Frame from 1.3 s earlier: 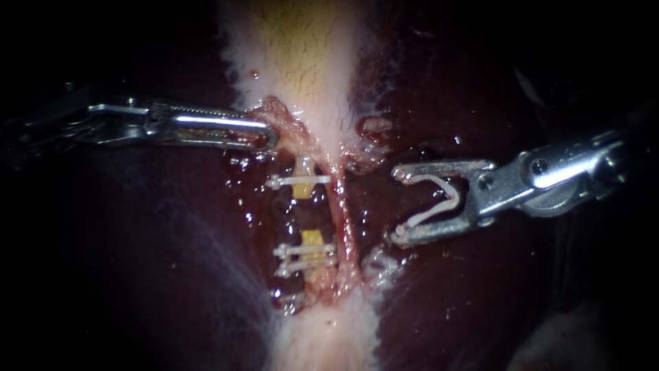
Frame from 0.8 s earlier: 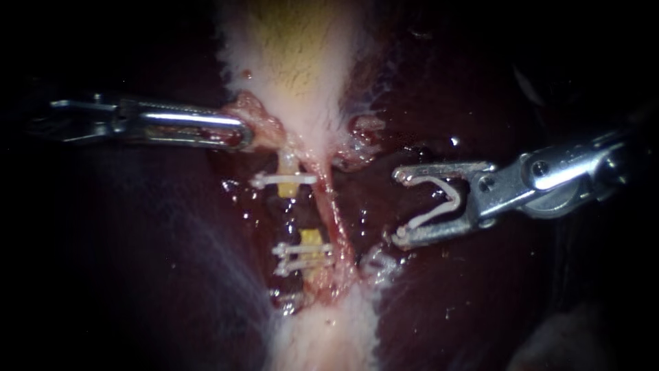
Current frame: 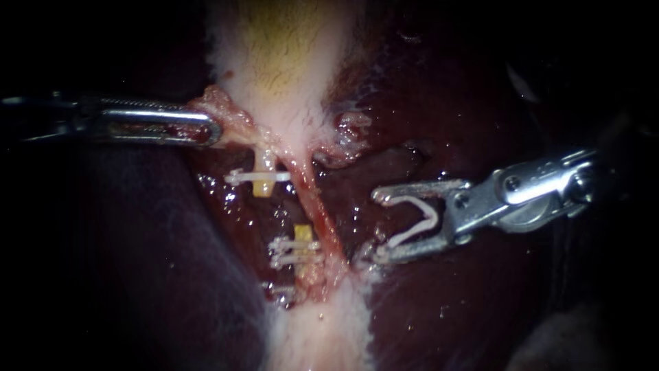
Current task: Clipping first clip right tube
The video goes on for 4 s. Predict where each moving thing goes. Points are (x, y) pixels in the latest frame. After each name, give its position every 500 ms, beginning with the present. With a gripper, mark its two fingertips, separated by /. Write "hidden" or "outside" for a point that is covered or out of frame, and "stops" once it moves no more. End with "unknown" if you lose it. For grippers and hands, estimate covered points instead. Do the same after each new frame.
white surgical clip: (412, 220) (365, 225) (334, 236) (326, 256) (319, 275) (316, 287) (314, 293) (310, 294) (307, 294)
right gripper: (374, 195)/(376, 259) (336, 204)/(331, 264) (309, 217)/(301, 275) (299, 238)/(293, 296) (289, 259)/(285, 316) (280, 274)/(282, 333) (271, 284)/(279, 341) (268, 290)/(276, 332) (269, 295)/(272, 312)

